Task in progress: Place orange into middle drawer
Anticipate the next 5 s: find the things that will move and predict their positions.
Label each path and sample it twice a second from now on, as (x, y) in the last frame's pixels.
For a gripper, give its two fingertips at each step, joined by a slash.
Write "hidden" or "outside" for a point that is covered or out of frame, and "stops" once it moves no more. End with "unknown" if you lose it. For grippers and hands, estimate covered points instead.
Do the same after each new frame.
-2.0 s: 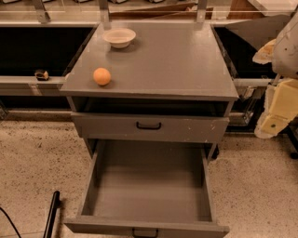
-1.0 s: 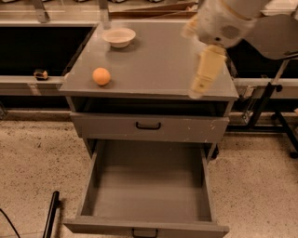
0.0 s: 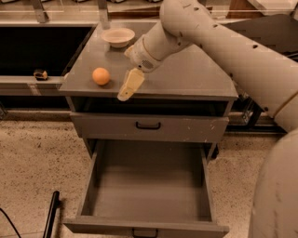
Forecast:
orange: (101, 76) (101, 76) (101, 76) (101, 76) (101, 76) (101, 76) (101, 76) (102, 74) (99, 71) (93, 72) (84, 83)
robot gripper with yellow fingers: (122, 98)/(126, 54) (118, 97)/(124, 54) (107, 93)/(114, 50) (98, 85)/(112, 48) (97, 85)/(116, 52) (93, 88)/(112, 55) (93, 86)/(108, 59) (94, 80)/(103, 64) (92, 76)/(97, 63) (86, 78)/(90, 65) (78, 89)/(81, 76)

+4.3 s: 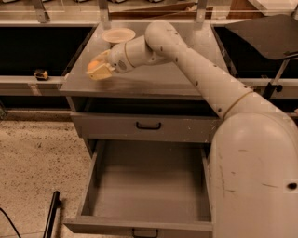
orange: (95, 69) (87, 79) (79, 90) (74, 99) (79, 124) (86, 151) (92, 162) (98, 172) (103, 175) (108, 175) (114, 180)
robot gripper with yellow fingers: (89, 74)/(94, 61) (81, 86)/(84, 72) (73, 97)/(74, 83) (68, 107)/(69, 92) (73, 132)/(75, 117) (80, 159)/(82, 143) (86, 170)/(88, 154) (91, 180)/(94, 165) (96, 182)/(99, 167) (101, 182)/(104, 167) (108, 187)/(111, 172)

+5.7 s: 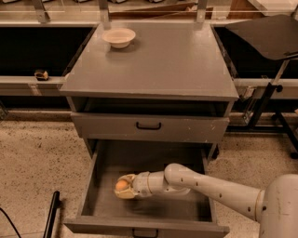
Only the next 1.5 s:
orange: (122, 186) (122, 189) (122, 192) (122, 194)
robot gripper with yellow fingers: (116, 192)/(119, 180) (116, 196)/(119, 181) (115, 199)/(118, 181) (115, 201)/(118, 182)

